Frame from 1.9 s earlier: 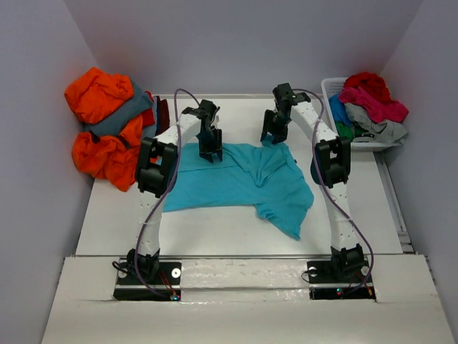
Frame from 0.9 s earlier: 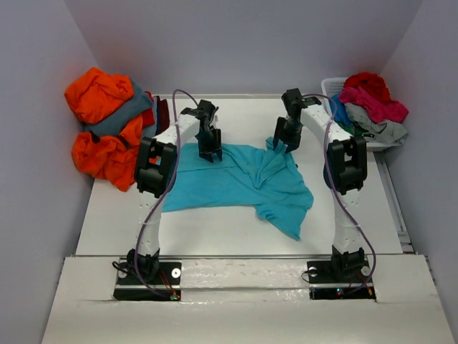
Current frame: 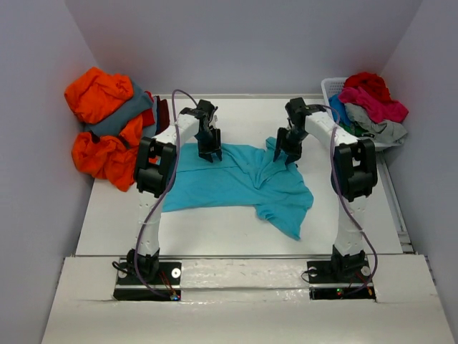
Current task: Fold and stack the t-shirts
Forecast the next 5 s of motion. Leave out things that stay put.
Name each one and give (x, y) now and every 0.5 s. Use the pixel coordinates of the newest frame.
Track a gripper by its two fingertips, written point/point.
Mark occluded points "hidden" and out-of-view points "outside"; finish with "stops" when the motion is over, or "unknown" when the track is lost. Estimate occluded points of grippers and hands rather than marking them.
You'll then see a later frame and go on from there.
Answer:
robot's right gripper: (274, 161)/(285, 164) (278, 170)/(280, 171) (280, 167)/(284, 168) (283, 166)/(288, 167) (279, 159)/(284, 160) (280, 163)/(283, 164) (284, 167)/(284, 167) (285, 164)/(285, 164) (288, 180)/(288, 180) (286, 181)/(294, 183) (283, 158)/(291, 160)

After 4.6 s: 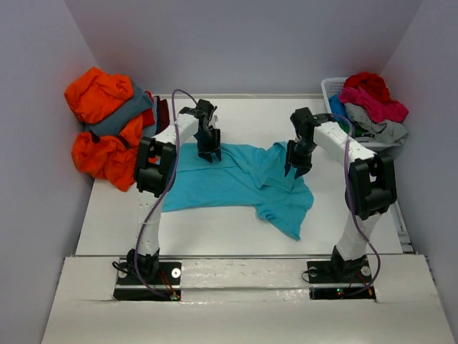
robot's left gripper: (212, 161)/(221, 160) (209, 161)/(218, 160) (185, 157)/(194, 154) (174, 173)/(183, 169) (165, 171)/(174, 166) (160, 174)/(169, 169) (157, 174)/(166, 168) (153, 172)/(161, 167) stops
robot's right gripper: (286, 175)/(294, 177) (284, 166)/(293, 168) (288, 189)/(296, 192) (284, 190)/(292, 192) (282, 182)/(290, 184) (281, 176)/(289, 178) (281, 178)/(289, 180) (282, 179)/(289, 181) (282, 181)/(290, 183) stops

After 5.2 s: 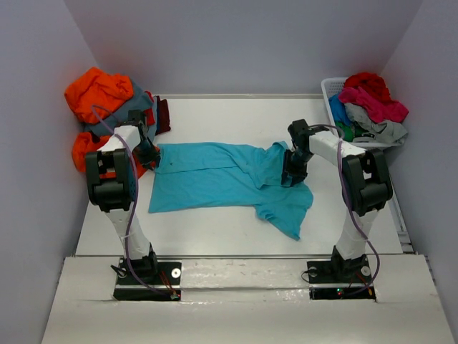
turquoise t-shirt: (238, 181) (238, 181) (238, 181) (238, 181) (238, 180) (238, 178) (238, 177) (238, 175) (236, 173) stops
robot's left gripper: (152, 169)/(157, 166) (153, 169)/(156, 167) (158, 168)/(158, 168) (159, 170)/(159, 170) (157, 163)/(157, 163) (157, 156)/(157, 156) (153, 152)/(153, 152) (150, 146)/(150, 146) (147, 128)/(147, 128) (151, 129)/(151, 129) (153, 129)/(153, 129)
robot's right gripper: (282, 184)/(289, 186) (282, 184)/(289, 186) (282, 184)/(289, 186) (285, 185)/(285, 185) (284, 168)/(284, 168) (286, 135)/(286, 135) (290, 121)/(290, 121) (295, 124)/(295, 124) (294, 116)/(294, 116) stops

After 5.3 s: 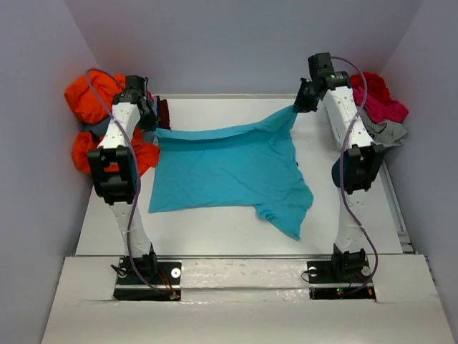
robot's left gripper: (154, 129)/(154, 129) (152, 130)/(152, 130) (153, 126)/(153, 126) (158, 145)/(158, 145) (154, 143)/(154, 143) (153, 147)/(153, 147) (151, 158)/(160, 153) (153, 159)/(168, 150) (173, 155)/(187, 149) (177, 151)/(191, 145) (179, 151)/(193, 146)
robot's right gripper: (296, 111)/(296, 111) (300, 102)/(300, 102) (291, 121)/(291, 121) (293, 136)/(293, 136) (298, 138)/(298, 138) (300, 147)/(300, 147) (302, 161)/(302, 161) (294, 160)/(307, 164) (285, 147)/(296, 150) (282, 131)/(291, 135) (289, 133)/(299, 136)

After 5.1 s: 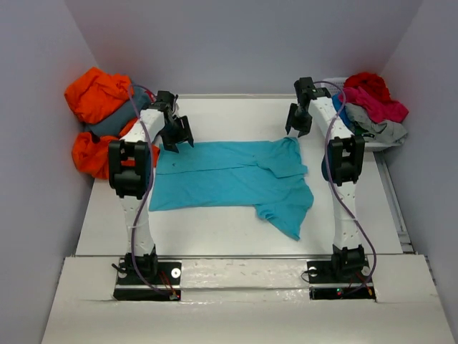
robot's left gripper: (179, 151)/(193, 146) (181, 154)/(195, 149) (181, 154)/(195, 149) (182, 156)/(196, 151) (183, 157)/(196, 152) (183, 157)/(196, 152) (182, 160)/(195, 155) stops
robot's right gripper: (290, 134)/(300, 136) (289, 139)/(297, 140) (283, 136)/(292, 138) (283, 135)/(291, 137) (283, 139)/(290, 140) (287, 141)/(288, 141) (287, 140)/(288, 140) (299, 140)/(300, 140) (304, 140)/(306, 140) (309, 141)/(310, 141) (319, 139)/(319, 139)

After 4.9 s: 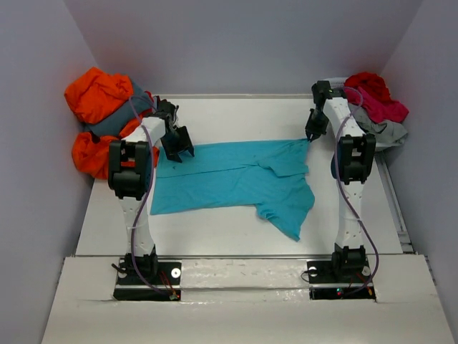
turquoise t-shirt: (240, 179) (242, 180) (240, 180) (237, 178) (235, 179) (232, 180) (230, 181) (230, 181) (230, 180) (235, 175) (240, 171)
robot's left gripper: (181, 161)/(193, 156) (180, 162)/(191, 156) (179, 162)/(191, 156) (176, 157)/(187, 150) (173, 155)/(184, 148) (173, 155)/(184, 148) (173, 155)/(184, 148) (173, 155)/(184, 148) (172, 156)/(183, 149) (175, 155)/(187, 150) (184, 145)/(197, 142)
robot's right gripper: (312, 141)/(313, 141) (321, 139)/(322, 139) (310, 133)/(327, 139) (294, 146)/(312, 151) (276, 167)/(295, 171) (281, 189)/(300, 193) (276, 158)/(295, 163) (274, 155)/(288, 159) (274, 165)/(281, 167) (277, 157)/(284, 160) (290, 145)/(297, 149)

